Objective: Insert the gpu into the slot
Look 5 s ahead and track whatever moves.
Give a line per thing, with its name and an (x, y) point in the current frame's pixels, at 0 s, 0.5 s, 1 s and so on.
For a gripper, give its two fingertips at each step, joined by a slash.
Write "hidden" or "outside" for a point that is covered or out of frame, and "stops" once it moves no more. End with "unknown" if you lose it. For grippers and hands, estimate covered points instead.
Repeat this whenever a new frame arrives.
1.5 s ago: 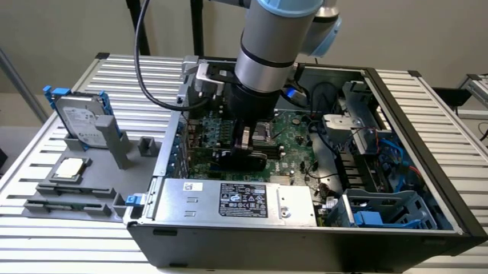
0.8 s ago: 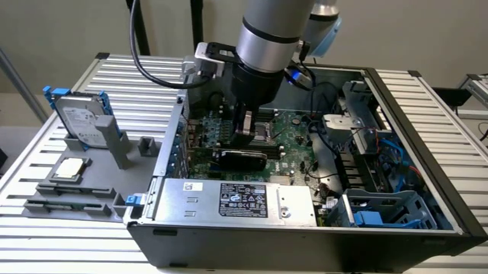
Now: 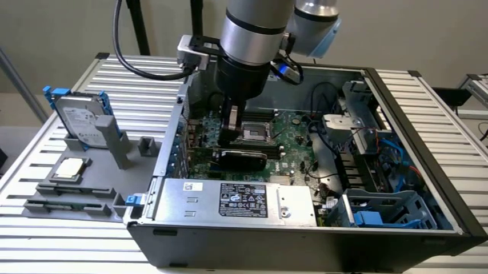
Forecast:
gripper: (224, 133)/(223, 143) (215, 134)/(214, 142) (207, 138)/(207, 138) (199, 138)/(199, 139) (194, 139)/(194, 139) stops

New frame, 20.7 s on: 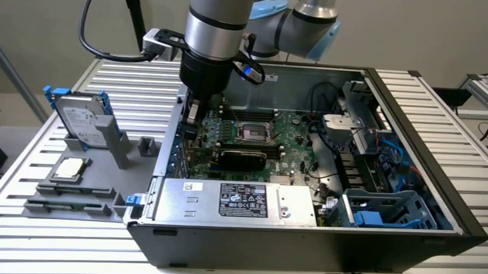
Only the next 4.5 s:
gripper: (190, 136)/(190, 136) (190, 135)/(190, 135) (189, 135)/(189, 136) (189, 135)/(189, 136) (192, 131)/(192, 132) (202, 132)/(202, 132) (213, 133)/(213, 133) (223, 133)/(223, 134) stops

